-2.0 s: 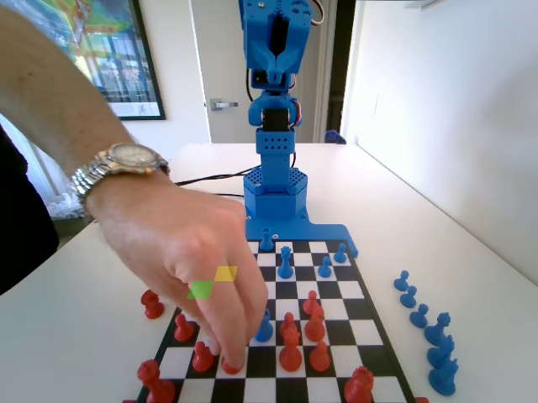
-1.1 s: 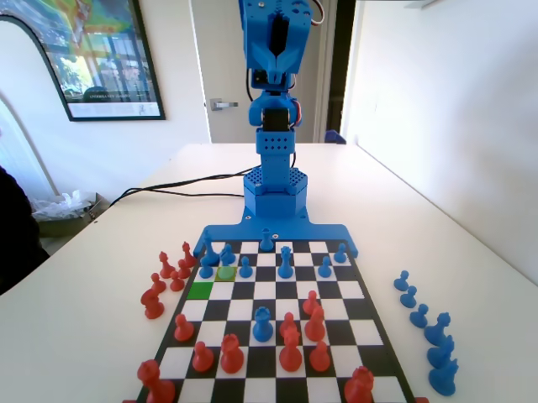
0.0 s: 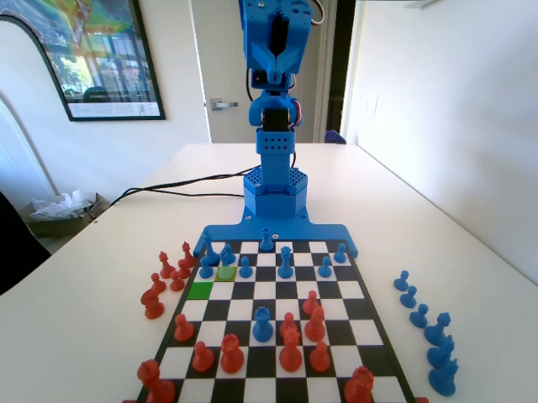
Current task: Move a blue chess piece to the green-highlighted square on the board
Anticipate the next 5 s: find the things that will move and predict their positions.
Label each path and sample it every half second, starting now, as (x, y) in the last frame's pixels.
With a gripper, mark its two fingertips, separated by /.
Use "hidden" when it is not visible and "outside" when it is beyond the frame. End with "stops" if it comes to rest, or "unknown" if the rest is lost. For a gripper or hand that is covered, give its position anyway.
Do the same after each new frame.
gripper: (267, 100)/(268, 100) (267, 100)/(268, 100) (268, 100)/(269, 100) (275, 92)/(275, 92) (248, 127)/(248, 127) (222, 212)/(222, 212) (217, 240)/(222, 242) (209, 256)/(215, 259) (213, 266)/(218, 268) (212, 273)/(218, 275) (216, 276)/(222, 278)

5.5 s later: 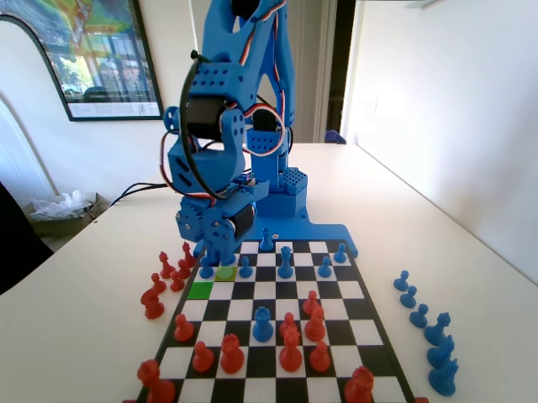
blue pawn: (225, 268) (211, 265) (195, 283) (192, 285) (198, 285) stops
gripper: (217, 280)/(220, 281) (199, 278)/(202, 279) (184, 298)/(187, 299) (190, 302)/(193, 303) (193, 299)/(196, 300) (200, 291)/(208, 295) (183, 274)/(183, 274) (202, 167)/(202, 167) (262, 107)/(262, 107) (270, 104)/(270, 104) (268, 100)/(270, 100)

